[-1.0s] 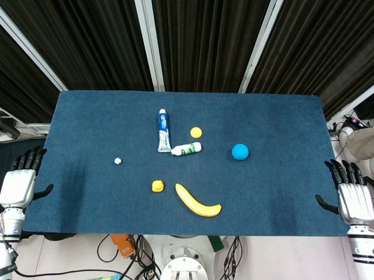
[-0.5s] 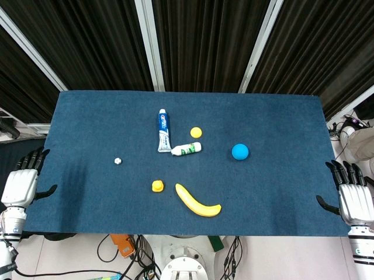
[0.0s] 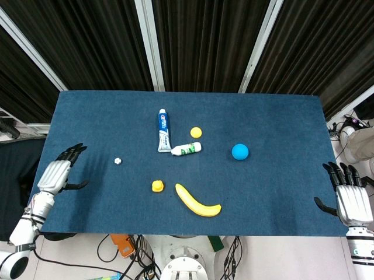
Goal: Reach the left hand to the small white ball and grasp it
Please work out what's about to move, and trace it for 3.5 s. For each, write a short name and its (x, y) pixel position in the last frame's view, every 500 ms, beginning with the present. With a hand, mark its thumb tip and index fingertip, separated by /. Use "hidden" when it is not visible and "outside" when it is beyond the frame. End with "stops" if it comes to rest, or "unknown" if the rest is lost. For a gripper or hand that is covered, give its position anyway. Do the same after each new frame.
left robot hand: (87, 182)/(86, 148) (101, 175)/(104, 149) (111, 171)/(114, 153) (117, 170)/(120, 155) (116, 168)/(118, 156) stops

